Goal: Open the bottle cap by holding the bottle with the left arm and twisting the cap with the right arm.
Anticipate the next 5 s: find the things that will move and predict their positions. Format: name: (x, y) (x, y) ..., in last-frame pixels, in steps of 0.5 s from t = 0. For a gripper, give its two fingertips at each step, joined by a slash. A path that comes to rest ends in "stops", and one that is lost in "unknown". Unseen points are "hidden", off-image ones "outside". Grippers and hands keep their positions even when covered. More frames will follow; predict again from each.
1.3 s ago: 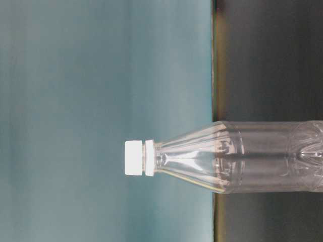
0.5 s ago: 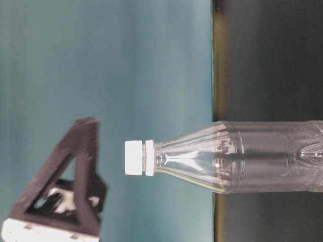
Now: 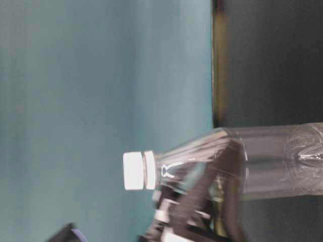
clear plastic bottle: (242, 163) (242, 161) (242, 159) (242, 157) stops
white bottle cap: (133, 171) (133, 166) (134, 162) (134, 157) stops
left gripper: outside outside outside (97, 177)/(117, 132) (117, 175)/(132, 134) (129, 167)/(138, 141) (133, 152)/(135, 152) (124, 147)/(127, 156) (107, 154)/(117, 152) (81, 168)/(102, 146) (103, 173)/(117, 132)
right gripper: (236, 142)/(192, 163) (262, 139)/(220, 157) (288, 136)/(247, 150) (314, 134)/(275, 143) stops

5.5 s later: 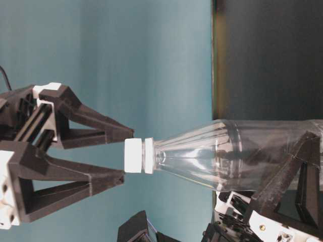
left gripper: (124, 177)/(134, 134) (130, 164)/(135, 138) (137, 152)/(136, 143) (138, 145)/(133, 158) (139, 139)/(132, 159) (141, 138)/(133, 158) (130, 129)/(126, 150) (106, 108)/(109, 128) (73, 75)/(82, 87) (75, 51)/(78, 59) (77, 27)/(75, 31)

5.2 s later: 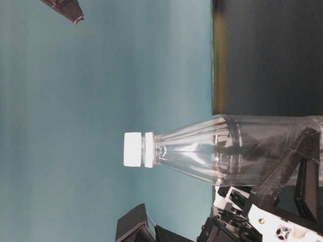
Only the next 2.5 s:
left gripper: (82, 18)/(78, 21) (89, 5)/(85, 8) (94, 4)/(90, 7) (100, 1)/(96, 3) (103, 0)/(98, 2) (103, 0)/(100, 1)

